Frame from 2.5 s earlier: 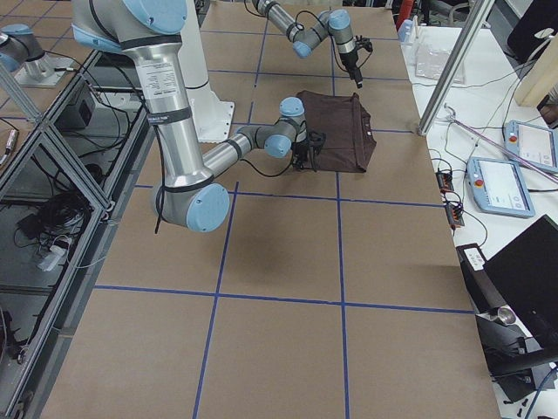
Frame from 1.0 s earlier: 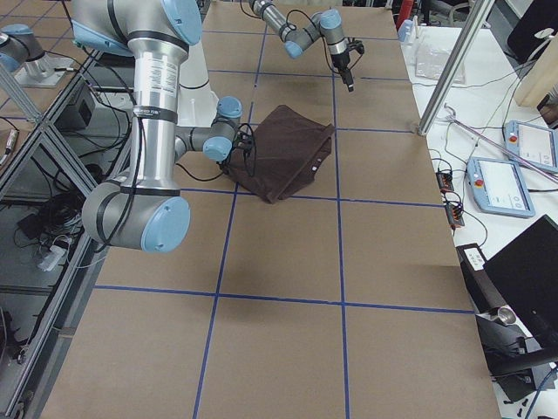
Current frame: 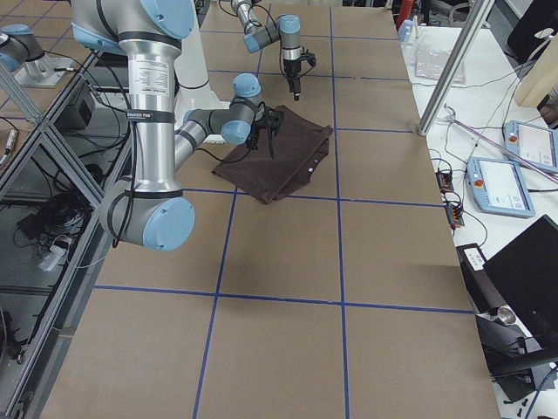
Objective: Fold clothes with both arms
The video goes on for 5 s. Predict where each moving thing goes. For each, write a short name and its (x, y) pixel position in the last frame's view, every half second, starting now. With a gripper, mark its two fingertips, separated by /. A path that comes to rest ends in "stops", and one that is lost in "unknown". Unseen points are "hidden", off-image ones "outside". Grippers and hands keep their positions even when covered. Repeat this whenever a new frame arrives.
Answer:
dark brown shirt: (277, 155) (277, 155) (277, 155) (277, 153) (290, 147) (308, 140) (322, 134) stops
robot's left gripper: (290, 94)/(295, 102) (282, 103)/(287, 112) (284, 108)/(288, 114) (285, 108)/(285, 108) (302, 103)/(303, 103) (343, 103)/(343, 104) (369, 106)/(369, 106) (374, 108)/(374, 109) (368, 96)/(370, 104) (347, 77)/(347, 85) (335, 66)/(335, 74)
robot's right gripper: (265, 129)/(257, 148) (278, 125)/(270, 144) (280, 125)/(272, 144) (280, 125)/(272, 144) (280, 125)/(272, 145) (280, 126)/(272, 145) (280, 126)/(272, 145) (281, 127)/(272, 146) (285, 136)/(278, 155) (291, 132)/(286, 148) (278, 134)/(274, 147)

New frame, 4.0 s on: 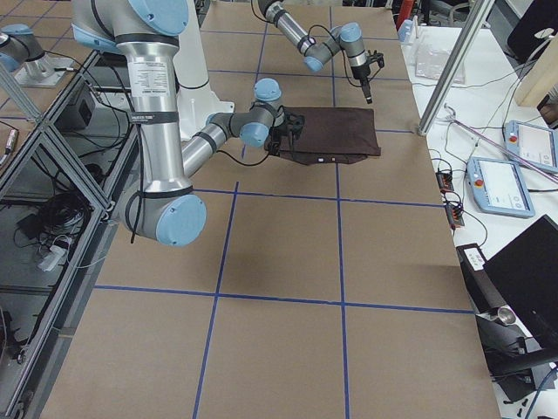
robot's left gripper: (368, 96)/(370, 104) (347, 78)/(348, 86) (335, 66)/(335, 74) (333, 68)/(333, 75) (332, 69)/(332, 77) (331, 70)/(331, 78) (331, 70)/(331, 78) (330, 72)/(330, 79) (330, 71)/(329, 79) (311, 82)/(313, 90) (279, 95)/(286, 102)
robot's right gripper: (284, 136)/(277, 155) (291, 133)/(286, 148) (279, 134)/(274, 147) (271, 140)/(267, 152) (270, 144)/(265, 155) (268, 146)/(264, 157) (272, 149)/(267, 160) (278, 154)/(272, 165) (285, 150)/(280, 162) (292, 129)/(289, 143) (292, 120)/(288, 135)

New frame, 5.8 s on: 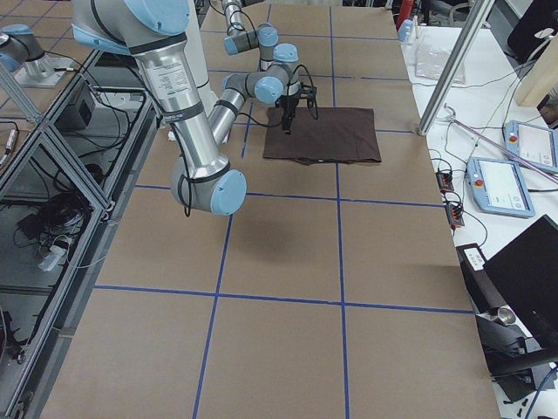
robot's right gripper: (292, 119)/(288, 134) (292, 119)/(288, 134) (292, 119)/(288, 135) (293, 120)/(288, 135) (292, 121)/(288, 136) (290, 122)/(285, 138) (278, 124)/(268, 138) (278, 134)/(266, 147) (283, 141)/(272, 153) (281, 143)/(269, 155) (280, 145)/(268, 157)

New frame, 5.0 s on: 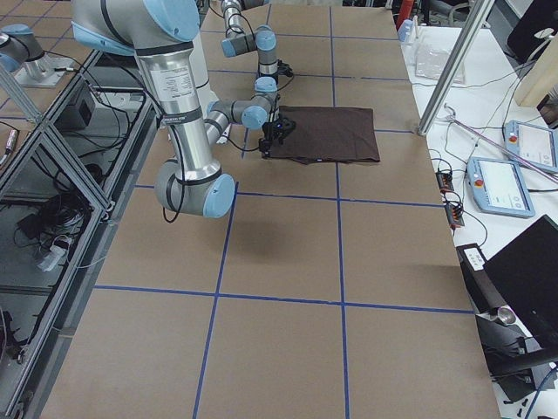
dark brown shirt: (321, 134) (321, 134) (321, 134) (320, 133) (320, 133) (319, 132) (310, 128) (303, 125) (312, 125) (319, 126) (325, 128)
robot's left gripper: (272, 109)/(272, 109) (272, 109)/(272, 109) (272, 109)/(273, 109) (273, 109)/(273, 109) (273, 109)/(273, 109) (268, 101)/(268, 101) (252, 87)/(253, 87) (265, 83)/(265, 83) (298, 89)/(298, 89) (323, 91)/(324, 92) (352, 88)/(357, 92)
robot's right gripper: (280, 145)/(268, 157) (279, 147)/(268, 158) (275, 150)/(269, 156) (274, 149)/(270, 153) (274, 149)/(274, 149) (272, 138)/(271, 139) (258, 129)/(257, 130) (273, 125)/(273, 126) (305, 127)/(305, 127) (333, 130)/(333, 130) (354, 138)/(349, 143)

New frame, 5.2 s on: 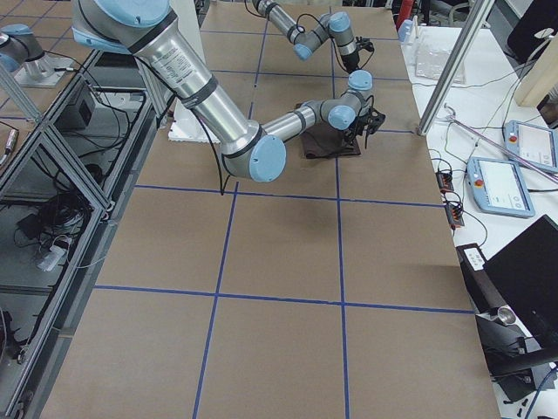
robot's left gripper: (356, 81)/(362, 88) (355, 71)/(360, 78) (365, 40)/(369, 49) (368, 31)/(371, 40) (367, 30)/(371, 39) (368, 29)/(371, 38) (368, 28)/(371, 37) (365, 37)/(368, 45) (348, 70)/(352, 76) (344, 93)/(346, 99) (341, 101)/(342, 105)
robot's right gripper: (361, 135)/(353, 145) (362, 123)/(351, 137) (338, 112)/(332, 125) (324, 111)/(321, 122) (332, 115)/(329, 126) (346, 117)/(345, 129) (362, 105)/(363, 119) (370, 103)/(371, 117) (379, 104)/(381, 118) (382, 121)/(384, 137) (382, 125)/(384, 141)

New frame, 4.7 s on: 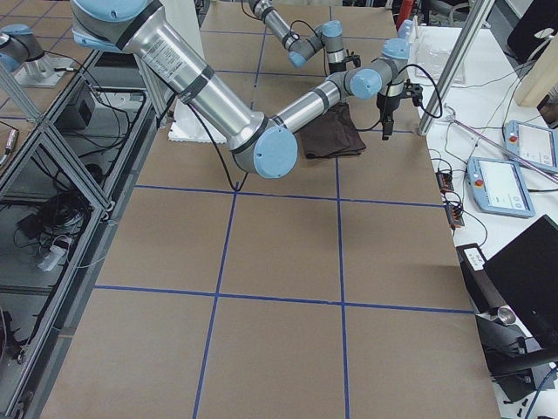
robot's left gripper: (342, 97)/(344, 102) (342, 102)/(344, 106) (343, 102)/(345, 106) (344, 103)/(345, 107) (345, 105)/(345, 105) (353, 97)/(353, 97) (357, 93)/(358, 94) (363, 71)/(365, 78) (359, 26)/(357, 36) outside outside
robot's right gripper: (382, 123)/(384, 139) (382, 125)/(384, 141) (382, 125)/(384, 142) (381, 126)/(383, 143) (379, 128)/(382, 144) (379, 129)/(381, 146) (378, 129)/(381, 146) (373, 141)/(375, 159) (354, 180)/(357, 202) (318, 242)/(325, 271) (295, 270)/(300, 302)

